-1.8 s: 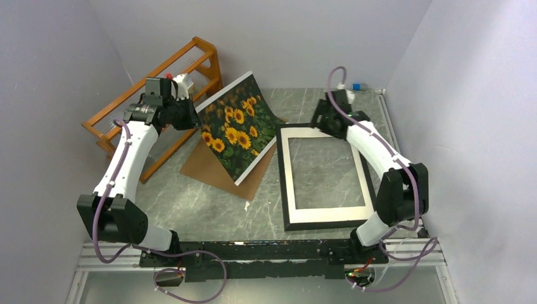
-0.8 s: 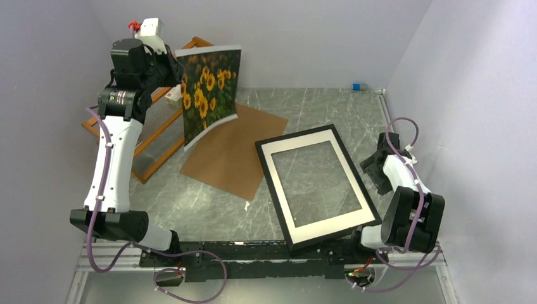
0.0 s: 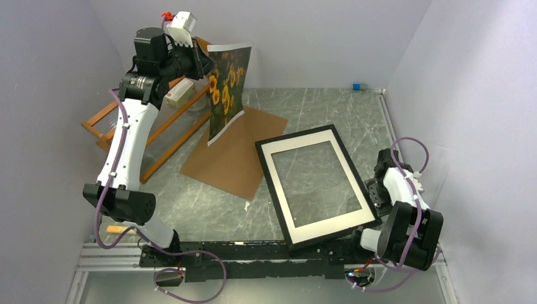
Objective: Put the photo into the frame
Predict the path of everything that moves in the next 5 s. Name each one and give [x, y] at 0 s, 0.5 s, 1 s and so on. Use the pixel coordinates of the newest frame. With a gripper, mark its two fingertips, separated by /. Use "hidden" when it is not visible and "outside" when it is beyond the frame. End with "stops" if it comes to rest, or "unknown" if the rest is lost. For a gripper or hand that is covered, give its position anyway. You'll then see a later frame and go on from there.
sunflower photo: [227, 90] [235, 91] [234, 94] [217, 94] [204, 96] [198, 101] [196, 102] [196, 104] [196, 105] [201, 99] [215, 97]
black picture frame: [315, 183] [310, 184] [308, 184] [308, 184] [308, 184] [308, 184] [308, 184] [302, 174] [295, 163] stops
robot's left gripper: [216, 63]/[216, 63] [220, 64]/[220, 64] [215, 65]/[215, 65] [199, 70]/[199, 70] [178, 69]/[178, 69] [172, 77]/[172, 77] [169, 78]/[169, 78] [168, 78]/[168, 78] [170, 81]/[170, 81] [178, 80]/[178, 80] [203, 69]/[203, 69]
robot's right gripper: [372, 196]/[381, 216] [358, 192]/[366, 211] [337, 168]/[350, 185] [303, 155]/[320, 160] [254, 176]/[262, 173] [254, 180]/[263, 177] [259, 178]/[262, 177] [256, 163]/[259, 162] [249, 143]/[252, 143] [249, 121]/[264, 124] [261, 87]/[273, 100]

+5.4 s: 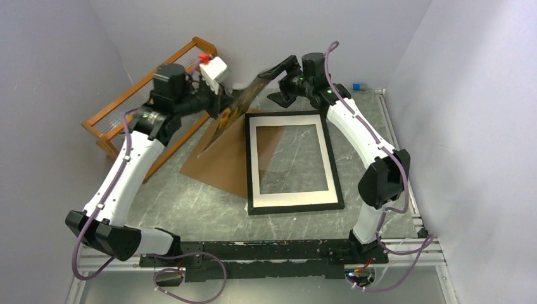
sunflower photo: [237, 109] [257, 123] [257, 128] [256, 132] [255, 136] [261, 147] [277, 160] [288, 160] stops
robot's left gripper: [236, 99]/[236, 99] [254, 123]/[254, 123] [256, 134]/[256, 134] [256, 139]/[256, 139] [258, 140]/[258, 141] [252, 135]/[263, 152] [239, 139]/[257, 146] [226, 157]/[244, 154] [230, 159]/[247, 156] stops
robot's right gripper: [260, 76]/[269, 95] [281, 103]/[287, 122] [286, 118]/[287, 123] [287, 126]/[288, 129] [283, 125]/[284, 127] [290, 136]/[290, 136] [309, 152]/[309, 152] [321, 150]/[321, 150] stops

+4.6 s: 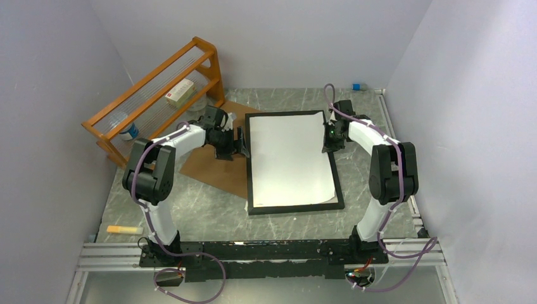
sunflower photo: [292, 160] [292, 160] [293, 160] [295, 160] [300, 160] [315, 164] [322, 165] stops
black picture frame: [293, 160] [293, 160] [293, 160] [295, 160] [300, 160] [315, 164] [322, 165] stops
robot's left gripper: [233, 159]/[249, 156] [233, 158]/[249, 155] [234, 159]/[249, 154] [244, 162]/[255, 157] [254, 161]/[265, 156] [272, 161]/[282, 157] [282, 158]/[292, 154] [263, 147]/[279, 147] [210, 129]/[230, 129] [198, 139]/[216, 139] [195, 143]/[213, 144]
robot's right gripper: [323, 152]/[323, 152] [318, 150]/[323, 150] [326, 140]/[345, 142] [325, 151]/[343, 157] [326, 157]/[342, 166] [346, 162]/[361, 174] [357, 166]/[371, 180] [361, 145]/[372, 160] [292, 136]/[303, 146] [259, 148]/[271, 158] [260, 154]/[273, 164]

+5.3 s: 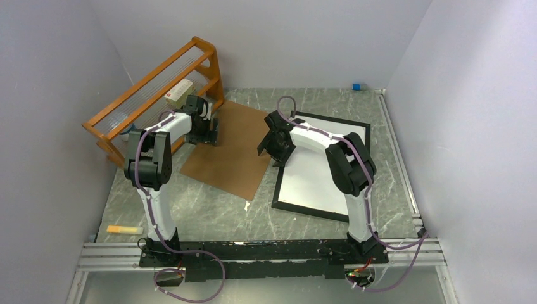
sunflower photo: [325, 165] [325, 165] [326, 166] [336, 166] [336, 166] [341, 167] [345, 167] stops
black picture frame: [325, 165] [325, 165] [326, 166] [336, 166] [336, 166] [341, 167] [345, 167] stops
brown backing board: [236, 149] [236, 148] [238, 147] [254, 151] [255, 151] [255, 151] [255, 151] [257, 150] [258, 148] [269, 150] [281, 153]
robot's left gripper: [197, 144]/[215, 145] [199, 145]/[215, 145] [200, 145]/[216, 145] [218, 151]/[234, 152] [217, 153]/[235, 153] [217, 154]/[235, 153] [218, 154]/[234, 153] [218, 155]/[233, 154] [220, 155]/[234, 153] [240, 162]/[253, 161] [246, 166]/[258, 164]
robot's right gripper: [260, 156]/[273, 166] [256, 155]/[267, 165] [255, 150]/[265, 159] [266, 134]/[276, 144] [272, 156]/[288, 164] [279, 158]/[298, 166] [277, 158]/[293, 166] [277, 156]/[291, 165] [278, 151]/[292, 159] [301, 150]/[316, 158] [307, 153]/[324, 162]

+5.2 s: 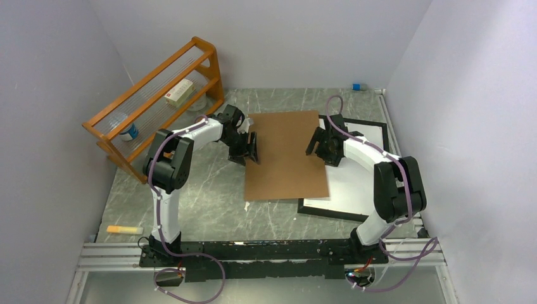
sunflower photo: [346, 167] [346, 167] [346, 167] [346, 167] [346, 167] [346, 167] [346, 167] [345, 167] [344, 168] [318, 169] [288, 163]
black picture frame: [346, 167] [346, 167] [346, 167] [346, 167] [346, 167] [346, 167] [346, 167] [345, 167] [344, 168] [318, 169] [288, 163]
brown backing board: [285, 155] [284, 151] [282, 146] [285, 142] [299, 127] [371, 84] [382, 93] [387, 103] [386, 105] [349, 105] [312, 109]
robot's left gripper: [246, 166]/[259, 164] [246, 166]/[259, 164] [246, 166]/[259, 163] [246, 165]/[259, 163] [248, 160]/[261, 158] [283, 159]/[294, 159] [296, 161]/[306, 162] [298, 161]/[308, 162] [301, 162]/[306, 163] [276, 155]/[281, 155] [242, 154]/[247, 153]
robot's right gripper: [307, 154]/[324, 163] [308, 155]/[322, 162] [305, 140]/[308, 142] [300, 134]/[301, 135] [315, 118]/[315, 118] [373, 95]/[374, 95] [385, 109]/[385, 109] [386, 113]/[386, 114] [385, 117]/[385, 117] [359, 108]/[359, 108] [329, 107]/[329, 107]

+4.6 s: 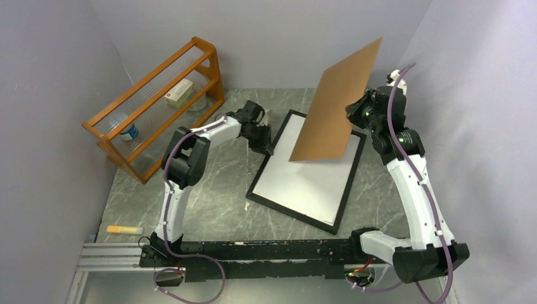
sunflower photo: [307, 169] [280, 160] [277, 161] [277, 161] [277, 161] [276, 161] [275, 160] [274, 159] [274, 159] hidden hidden
black picture frame: [307, 169] [280, 160] [277, 161] stops
brown backing board: [334, 105] [303, 110] [288, 132] [279, 143] [278, 147] [276, 149] [275, 153] [274, 156] stops
robot's left gripper: [267, 154]/[271, 154] [239, 156]/[243, 154] [229, 163]/[238, 157] stops
robot's right gripper: [349, 107]/[349, 108] [325, 108]/[325, 108] [309, 130]/[309, 130] [302, 141]/[302, 141] [303, 146]/[303, 146] [299, 150]/[299, 150] [297, 156]/[301, 160] [295, 158]/[309, 166] [300, 162]/[313, 168] [305, 162]/[323, 169] [308, 159]/[323, 166]

